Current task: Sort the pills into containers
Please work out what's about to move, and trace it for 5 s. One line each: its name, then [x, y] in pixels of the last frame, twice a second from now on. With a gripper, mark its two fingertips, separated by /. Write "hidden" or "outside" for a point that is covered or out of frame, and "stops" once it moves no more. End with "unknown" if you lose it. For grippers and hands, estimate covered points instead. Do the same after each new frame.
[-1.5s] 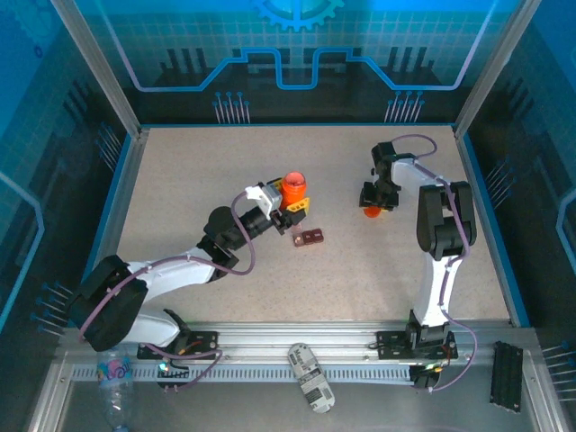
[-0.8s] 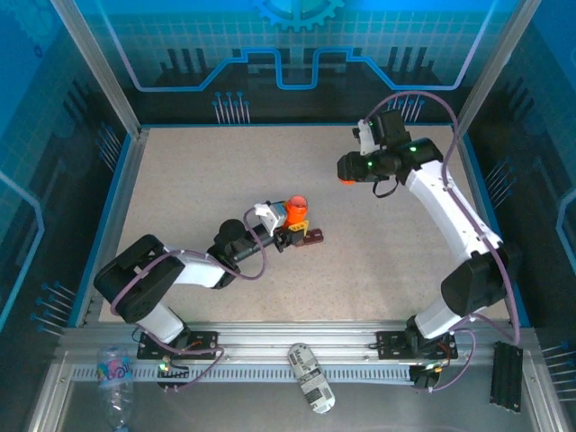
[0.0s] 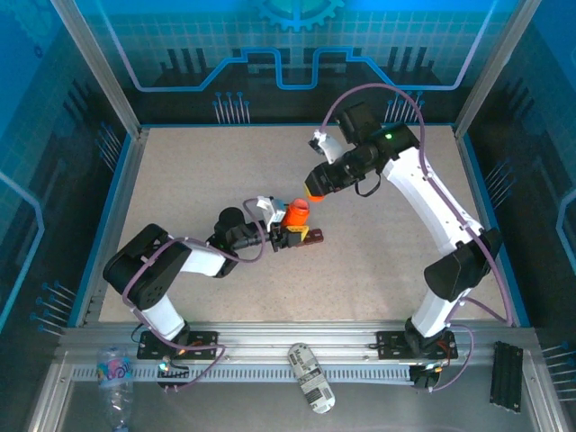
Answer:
orange pill bottle: [294, 218] [295, 221] [296, 223] [296, 225] [295, 225] [295, 225] [296, 221] [298, 217] [299, 213] [300, 210] [301, 208]
orange bottle cap: [315, 193] [312, 200] [309, 208] [306, 212] [305, 212] [304, 212] [305, 208] [306, 204] [306, 200] [306, 196] [306, 194]
robot's right gripper: [309, 191]/[319, 187] [306, 199]/[315, 194] [304, 208]/[313, 203] [301, 212]/[310, 207] [299, 212]/[308, 208] [297, 214]/[306, 211] [294, 214]/[305, 212] [291, 207]/[307, 205] [310, 179]/[328, 181] [328, 181]/[350, 177] [304, 192]/[320, 183]

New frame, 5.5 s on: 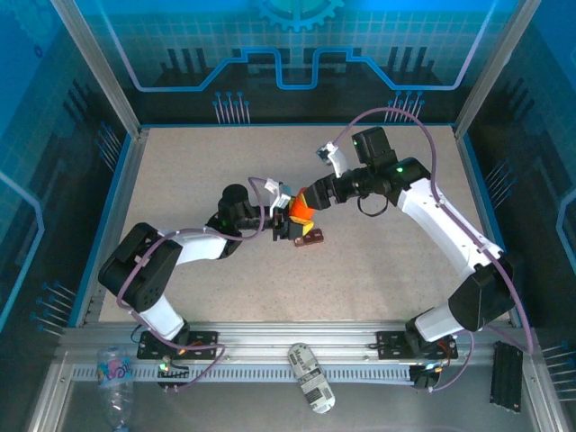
robot's left gripper: [310, 211]/[312, 224] [310, 211]/[312, 224] [310, 211]/[312, 224] [308, 209]/[311, 221] [306, 207]/[311, 218] [303, 198]/[309, 209] [306, 205]/[308, 217] [308, 207]/[309, 219] [308, 208]/[309, 219] [306, 207]/[309, 217] [301, 207]/[308, 217]
robot's right gripper: [302, 199]/[317, 191] [300, 201]/[314, 194] [301, 200]/[313, 194] [302, 197]/[312, 194] [300, 192]/[312, 192] [306, 189]/[327, 190] [311, 181]/[330, 176] [300, 193]/[314, 187] [301, 193]/[311, 188] [301, 192]/[309, 189] [297, 191]/[308, 192]

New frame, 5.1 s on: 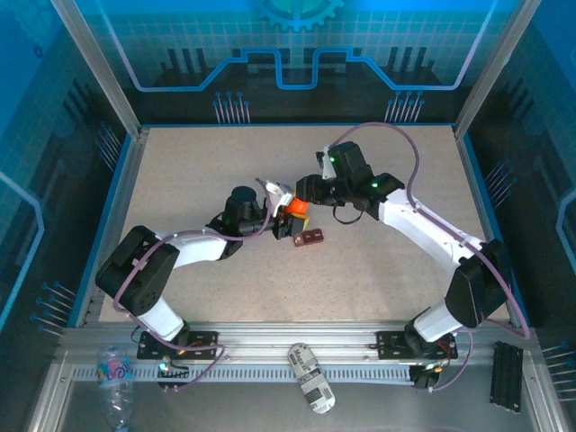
orange pill bottle: [296, 207] [297, 203] [299, 201] [302, 204] [302, 204] [302, 204] [303, 200] [303, 199] [308, 204] stops
orange bottle cap: [303, 193] [304, 188] [306, 187] [309, 190] [309, 190] [309, 190] [311, 186] [311, 185] [315, 191] stops
robot's left gripper: [300, 208]/[308, 218] [301, 196]/[309, 207] [309, 202]/[313, 215] [312, 208]/[313, 220] [312, 208]/[313, 220] [309, 206]/[314, 217] [307, 200]/[316, 211] [308, 199]/[314, 211] [314, 207]/[317, 220] stops
robot's right gripper: [297, 192]/[308, 194] [306, 183]/[328, 188] [314, 180]/[332, 174] [306, 193]/[318, 187] [306, 194]/[314, 190] [304, 192]/[315, 192] [305, 185]/[320, 189] [333, 169]/[351, 174] [315, 182]/[331, 173] [309, 193]/[323, 184] [310, 195]/[319, 190]

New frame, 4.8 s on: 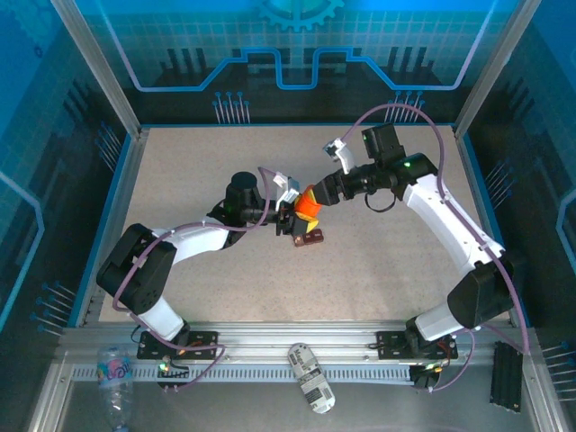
orange pill bottle: [307, 207] [304, 207] [300, 207] [300, 201] [301, 199] [303, 200] [303, 201] [302, 198] [302, 195] [305, 201] [304, 203]
orange bottle cap: [314, 193] [311, 193] [307, 192] [307, 187] [307, 184] [309, 186] [309, 186] [308, 184] [308, 181] [311, 187] [311, 189]
robot's left gripper: [315, 209]/[316, 222] [313, 210]/[315, 223] [304, 210]/[311, 221] [306, 197]/[314, 209] [311, 200]/[314, 212] [313, 204]/[315, 216] [312, 204]/[314, 216] [307, 204]/[315, 214] [303, 193]/[311, 204] [312, 205]/[314, 216] [312, 206]/[315, 218]
robot's right gripper: [310, 195]/[321, 188] [309, 195]/[317, 191] [301, 192]/[312, 193] [306, 180]/[325, 185] [316, 177]/[334, 172] [306, 194]/[321, 185] [307, 193]/[315, 189] [304, 191]/[316, 193] [323, 179]/[343, 181] [310, 182]/[327, 175] [306, 194]/[319, 187]

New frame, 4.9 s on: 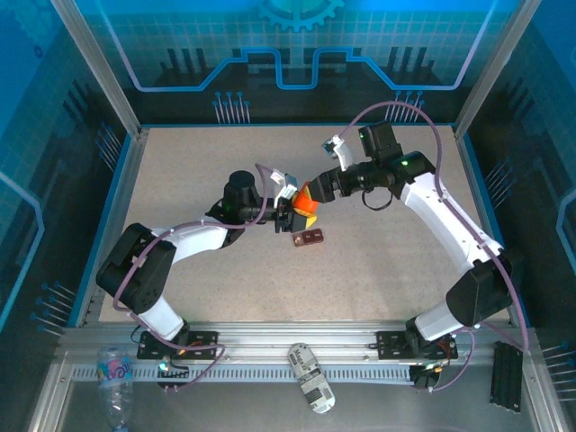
robot's left gripper: [312, 206]/[315, 218] [311, 207]/[314, 218] [304, 203]/[312, 214] [302, 197]/[310, 208] [310, 203]/[313, 215] stops
robot's right gripper: [307, 192]/[322, 185] [307, 193]/[315, 191] [303, 190]/[314, 191] [321, 175]/[342, 177] [321, 179]/[341, 173] [314, 186]/[332, 178] [313, 188]/[331, 180] [303, 190]/[318, 182] [304, 186]/[313, 183] [305, 185]/[315, 186] [320, 172]/[340, 171]

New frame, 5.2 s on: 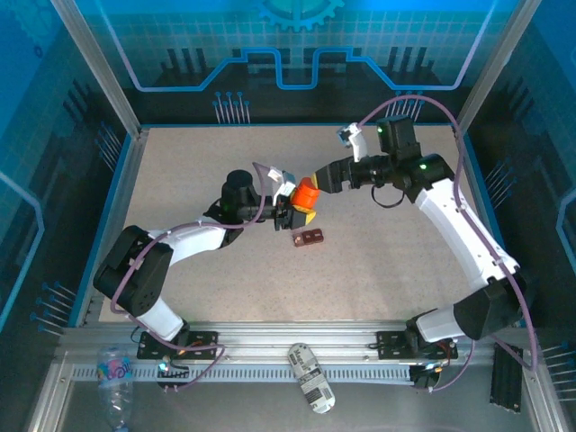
orange pill bottle: [304, 199] [303, 202] [301, 201] [301, 201] [303, 200] [305, 200] [311, 199] [319, 198] [329, 200] [339, 202] [349, 204]
orange bottle cap: [310, 185] [310, 188] [308, 188] [306, 187] [308, 186] [310, 185] [316, 183] [326, 181] [335, 183] [343, 187] [352, 191]
robot's left gripper: [310, 202]/[314, 213] [312, 205]/[314, 217] [311, 206]/[313, 218] [306, 205]/[312, 215] [310, 200]/[316, 212] [315, 200]/[319, 212] [315, 202]/[318, 214] [307, 199]/[315, 217] [285, 194]/[302, 215] [275, 190]/[296, 208] [268, 186]/[293, 202]
robot's right gripper: [313, 179]/[331, 172] [307, 195]/[320, 187] [307, 193]/[314, 189] [301, 192]/[312, 192] [309, 185]/[326, 183] [304, 194]/[317, 191] [305, 189]/[312, 187] [317, 186]/[326, 185] [349, 204]/[360, 203] [352, 195]/[363, 195] [348, 192]/[366, 194]

